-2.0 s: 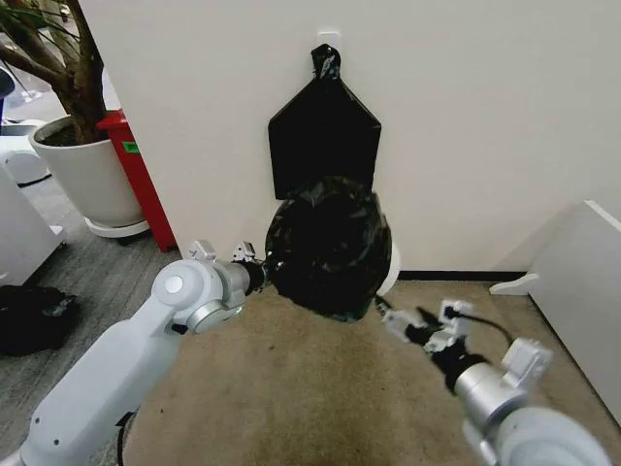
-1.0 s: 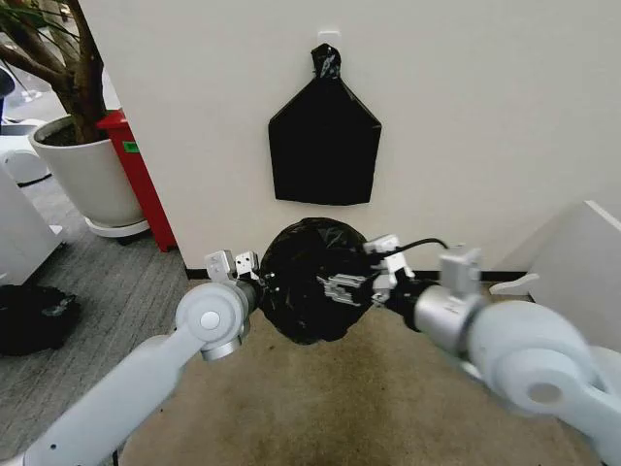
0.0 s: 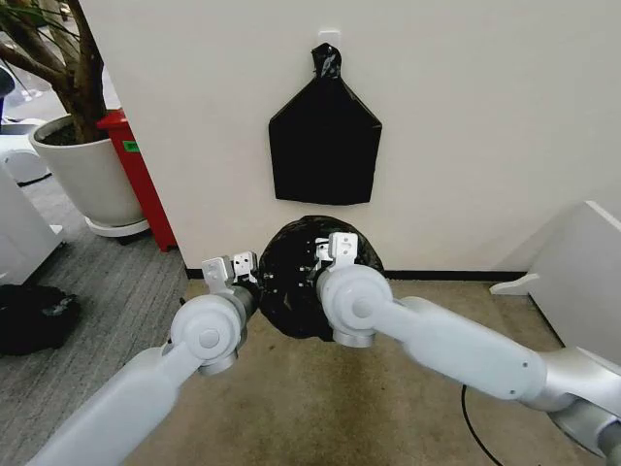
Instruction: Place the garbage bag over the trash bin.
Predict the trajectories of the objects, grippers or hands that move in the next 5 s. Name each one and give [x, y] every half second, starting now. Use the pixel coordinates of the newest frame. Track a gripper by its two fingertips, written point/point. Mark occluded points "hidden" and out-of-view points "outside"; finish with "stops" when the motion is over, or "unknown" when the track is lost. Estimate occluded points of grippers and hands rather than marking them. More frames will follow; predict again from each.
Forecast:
black garbage bag: [321, 278] [321, 276] [319, 272] [317, 268] [315, 266] [317, 267] stops
white trash bin: [321, 280] [321, 278] [319, 274] [317, 270] [315, 268] [317, 269] stops
robot's left gripper: [272, 273]/[272, 273] [274, 270]/[274, 270] [269, 269]/[269, 269] [267, 264]/[268, 264] [267, 262]/[267, 262] [267, 259]/[267, 259] [265, 259]/[265, 259] [267, 260]/[267, 260] [268, 261]/[268, 260] [265, 259]/[265, 259] [267, 255]/[267, 255]
robot's right gripper: [308, 269]/[308, 269] [321, 265]/[321, 265] [303, 273]/[303, 273] [313, 287]/[313, 287] [314, 265]/[313, 265] [322, 267]/[322, 267] [311, 267]/[311, 267] [313, 263]/[312, 263] [312, 262]/[312, 262] [306, 275]/[306, 275] [310, 276]/[310, 276]

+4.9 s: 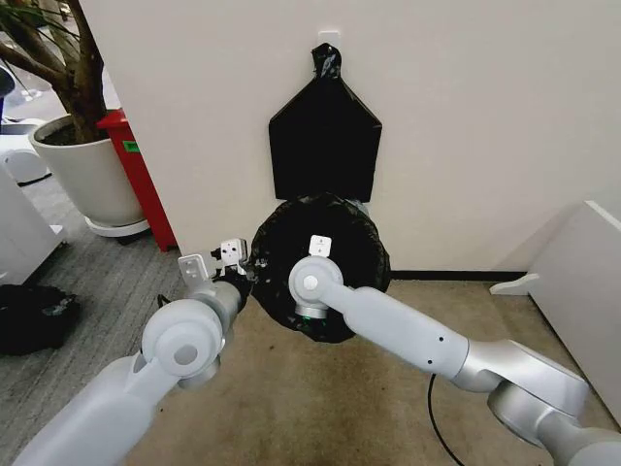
black garbage bag: [320, 267] [318, 268] [321, 270] [319, 268] [320, 268] [309, 260] [311, 250] [313, 247] [315, 247] [318, 247] [324, 251]
white trash bin: [320, 269] [318, 270] [321, 272] [319, 270] [320, 270] [310, 262] [312, 252] [315, 248] [317, 248] [320, 248] [326, 251]
robot's left gripper: [267, 255]/[267, 255] [266, 258]/[266, 258] [268, 259]/[268, 259] [267, 258]/[267, 258] [267, 257]/[267, 257] [259, 253]/[259, 253] [267, 243]/[267, 243] [268, 225]/[268, 225] [269, 220]/[269, 220] [271, 218]/[271, 219] [276, 220]/[276, 220]
robot's right gripper: [311, 276]/[311, 276] [305, 258]/[304, 258] [312, 252]/[312, 252] [318, 267]/[318, 267] [319, 266]/[318, 266] [290, 260]/[289, 260] [313, 182]/[305, 179] [372, 173]/[348, 165] [371, 190]/[342, 180] [374, 194]/[344, 184] [386, 192]/[358, 181]

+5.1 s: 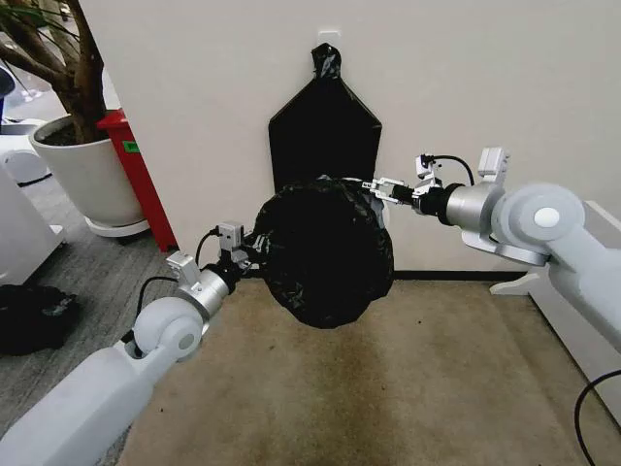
black garbage bag: [325, 251] [327, 251] [328, 251] [330, 251] [328, 251] [318, 245] [318, 252] [318, 259] [317, 265] [318, 267] [325, 268]
white trash bin: [327, 251] [329, 251] [330, 251] [332, 252] [330, 253] [320, 248] [325, 257] [330, 266] [334, 274] stops
robot's left gripper: [276, 220]/[277, 220] [279, 221]/[279, 221] [277, 220]/[277, 220] [280, 223]/[280, 223] [282, 230]/[282, 230] [273, 243]/[274, 243] [273, 263]/[273, 263] [279, 283]/[279, 283] [285, 288]/[285, 288] stops
robot's right gripper: [387, 194]/[359, 183] [388, 191]/[363, 181] [386, 194]/[360, 184] [394, 194]/[372, 180] [387, 200]/[365, 188] [414, 202]/[392, 183] [419, 265]/[399, 248] [405, 302]/[385, 284] [401, 323]/[377, 301] [389, 336]/[363, 315] [391, 348]/[365, 329]

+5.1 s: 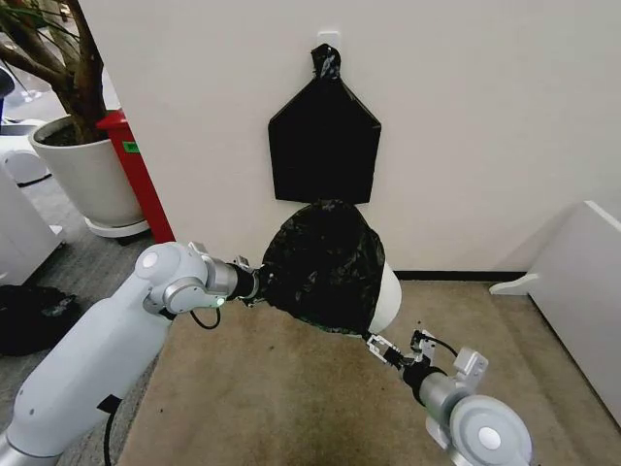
black garbage bag: [326, 268] [323, 267] [316, 263] [308, 248] [310, 273] [334, 308] [350, 330] [347, 340] stops
white trash bin: [337, 273] [333, 271] [323, 268] [309, 249] [310, 275] [334, 311] [349, 333] [346, 343] stops
robot's left gripper: [287, 289]/[287, 289] [285, 288]/[285, 288] [279, 281]/[279, 281] [268, 260]/[268, 260] [268, 278]/[268, 278] [290, 310]/[290, 310] [310, 328]/[310, 328] [305, 335]/[305, 335] [300, 340]/[300, 340] [295, 336]/[312, 331] [278, 325]/[312, 314]
robot's right gripper: [391, 349]/[364, 330] [388, 347]/[359, 329] [410, 350]/[376, 331] [450, 274]/[414, 258] [430, 251]/[396, 236] [436, 249]/[402, 234] [449, 243]/[414, 228] [452, 246]/[418, 230] [449, 252]/[415, 235] [445, 252]/[412, 237] [440, 247]/[407, 232]

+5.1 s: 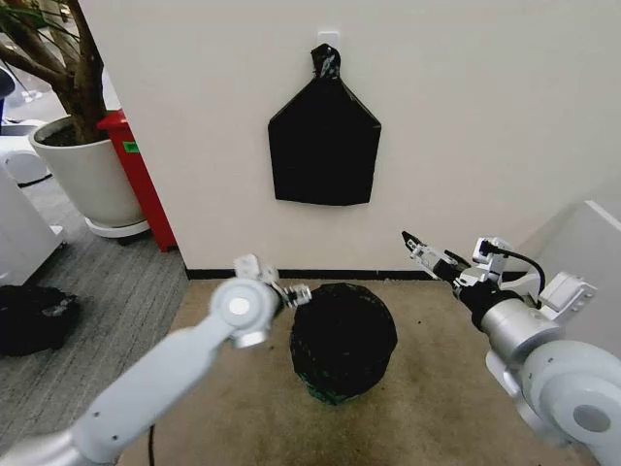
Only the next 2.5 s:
robot's left gripper: [272, 308]/[306, 296] [226, 222]/[261, 223] [178, 254]/[215, 262] [125, 292]/[175, 299] [131, 312]/[183, 318] [138, 315]/[190, 322]
robot's right gripper: [442, 248]/[408, 233] [459, 261]/[422, 250] [485, 291]/[442, 288] [514, 319]/[465, 315] [522, 334]/[474, 331] [519, 336]/[472, 333]

